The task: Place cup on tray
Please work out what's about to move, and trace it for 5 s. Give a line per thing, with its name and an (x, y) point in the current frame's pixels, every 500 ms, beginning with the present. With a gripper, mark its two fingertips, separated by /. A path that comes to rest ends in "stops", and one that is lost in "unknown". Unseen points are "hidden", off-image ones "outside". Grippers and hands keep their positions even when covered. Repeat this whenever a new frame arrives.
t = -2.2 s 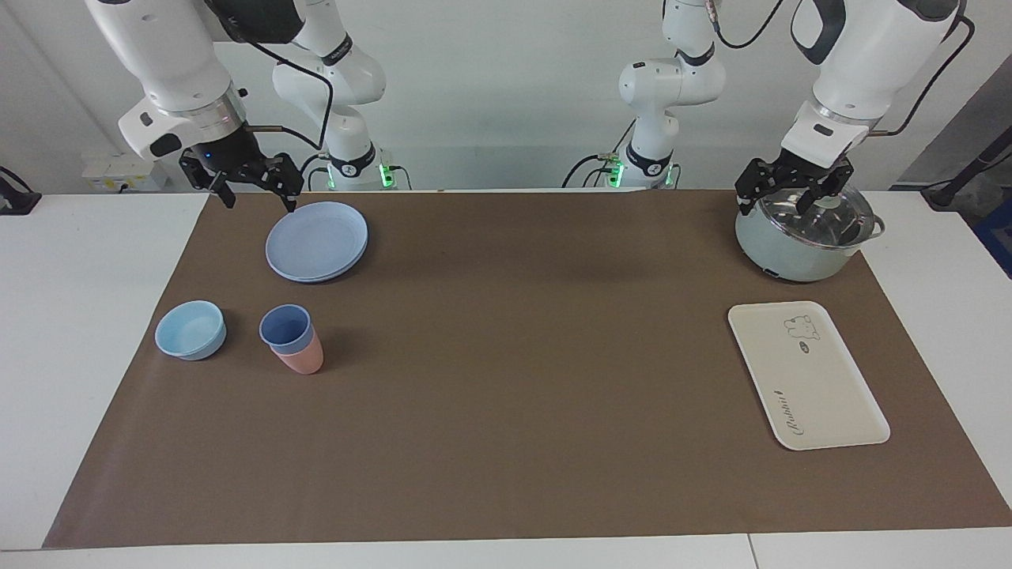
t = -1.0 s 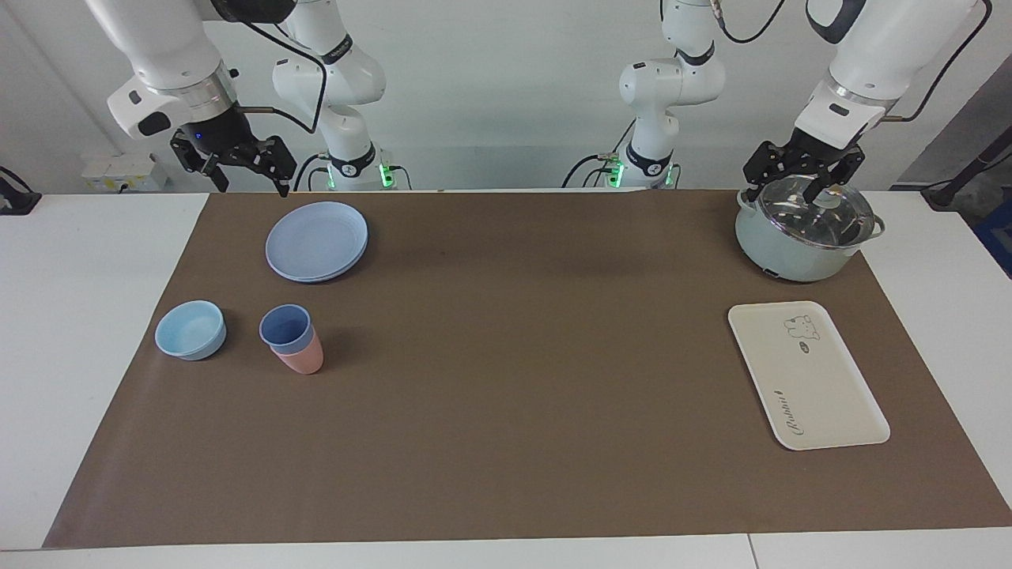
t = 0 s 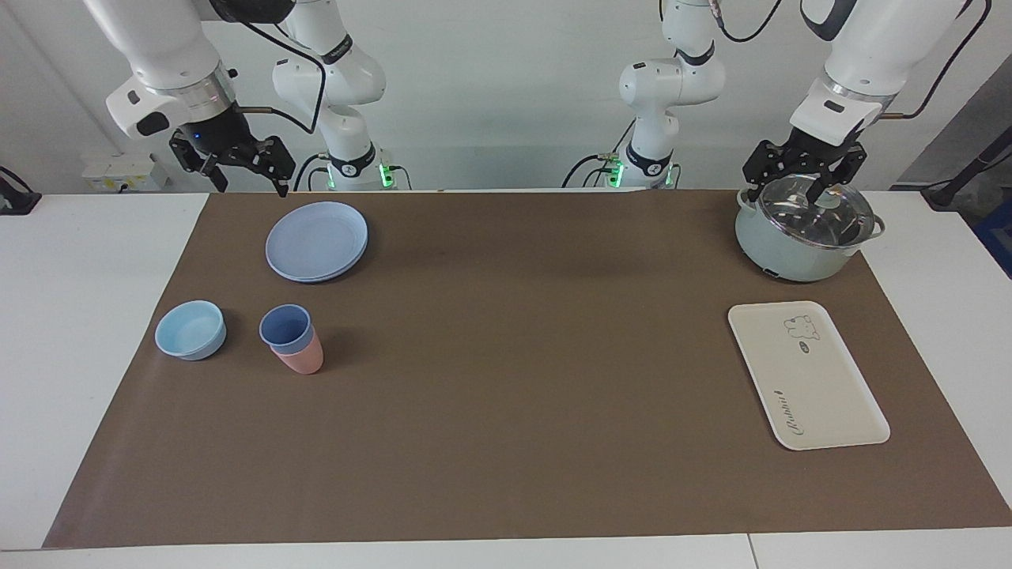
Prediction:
blue cup: (291, 335) (291, 335) (291, 335) (291, 335) (291, 335) (291, 335) (291, 335) (291, 335) (299, 336) (321, 326) (380, 283)
pink cup: (296, 346) (296, 346) (296, 346) (296, 346) (296, 346) (296, 346) (296, 346) (296, 346) (302, 346) (324, 336) (381, 296)
robot's left gripper: (754, 198)/(809, 198) (755, 202)/(810, 202) (750, 205)/(805, 206) (750, 207)/(805, 208) (749, 208)/(804, 209) (747, 209)/(802, 210) (747, 209)/(802, 210) (746, 209)/(802, 210) (742, 210)/(797, 211) (737, 209)/(792, 211) (696, 213)/(743, 207)
robot's right gripper: (226, 188)/(283, 192) (221, 191)/(276, 197) (181, 213)/(221, 233) (188, 278)/(202, 310) (214, 320)/(212, 360) (245, 328)/(241, 369) (279, 334)/(276, 373) (296, 337)/(291, 375) (314, 340)/(309, 374) (339, 327)/(339, 358) (398, 286)/(402, 318)

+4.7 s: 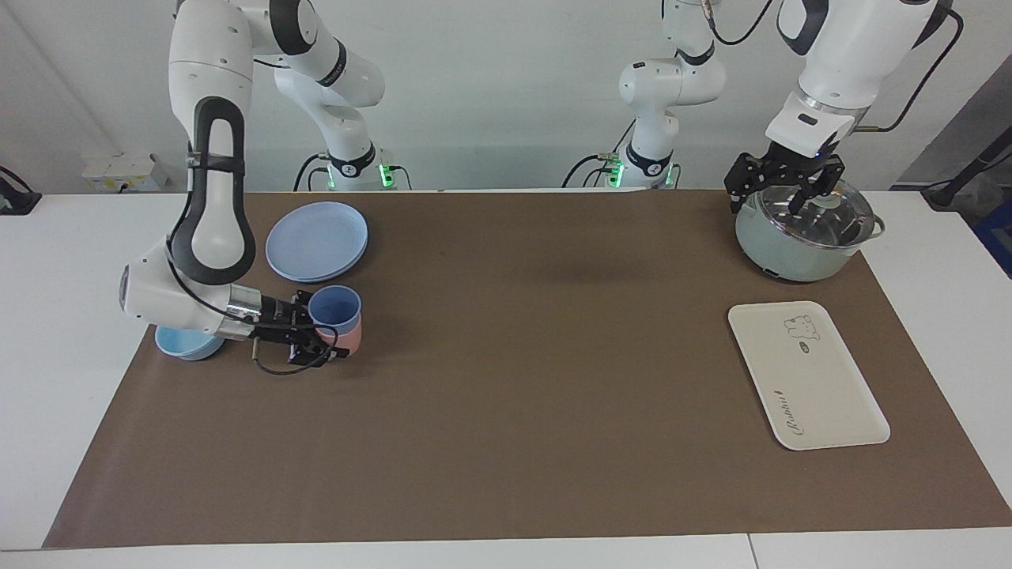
blue cup: (335, 316) (422, 252) (446, 229) (490, 210) (512, 202) (514, 205) (524, 197) (586, 187) (697, 235) (793, 304) (816, 346)
pink cup: (338, 327) (421, 266) (443, 243) (487, 224) (509, 217) (511, 218) (511, 218) (510, 218) (469, 243) (399, 275) (341, 296)
robot's left gripper: (727, 210)/(779, 208) (652, 224)/(693, 216) (561, 220)/(594, 215) (523, 195)/(550, 195) (526, 205)/(548, 203) (540, 206)/(547, 205) (547, 197)/(550, 197) (613, 175)/(615, 175) (732, 220)/(734, 219) (851, 300)/(853, 300) (838, 342)/(840, 342)
robot's right gripper: (365, 312)/(367, 343) (425, 261)/(429, 295) (462, 219)/(465, 253) (493, 213)/(495, 247) (504, 216)/(508, 249) (505, 217)/(509, 250) (506, 218)/(510, 251) (505, 216)/(509, 249) (480, 232)/(480, 266) (405, 272)/(402, 304) (347, 293)/(343, 323)

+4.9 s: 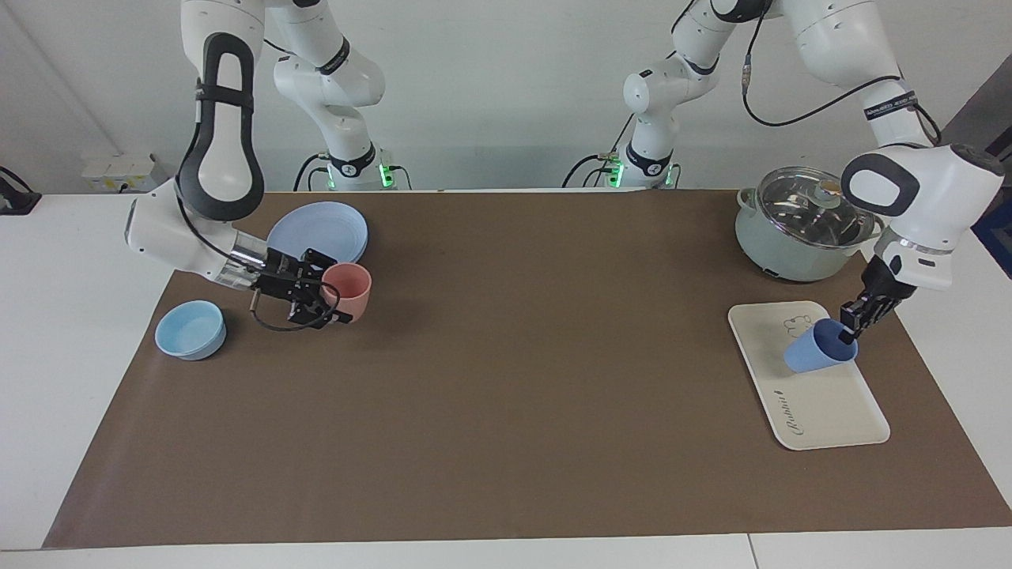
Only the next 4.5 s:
pink cup: (346, 292) (322, 309) (306, 324) (300, 327) stops
robot's left gripper: (848, 340)/(850, 340) (829, 345)/(842, 340) (802, 285)/(852, 284) (722, 224)/(773, 229) (715, 212)/(768, 214) (730, 201)/(784, 203) stops
robot's right gripper: (356, 288)/(353, 319) (326, 315)/(322, 343) (316, 324)/(311, 353) (315, 322)/(309, 351) (307, 319)/(298, 354) (292, 321)/(283, 356) (256, 305)/(252, 337) (252, 264)/(271, 289) (292, 260)/(338, 270) (267, 245)/(320, 253)

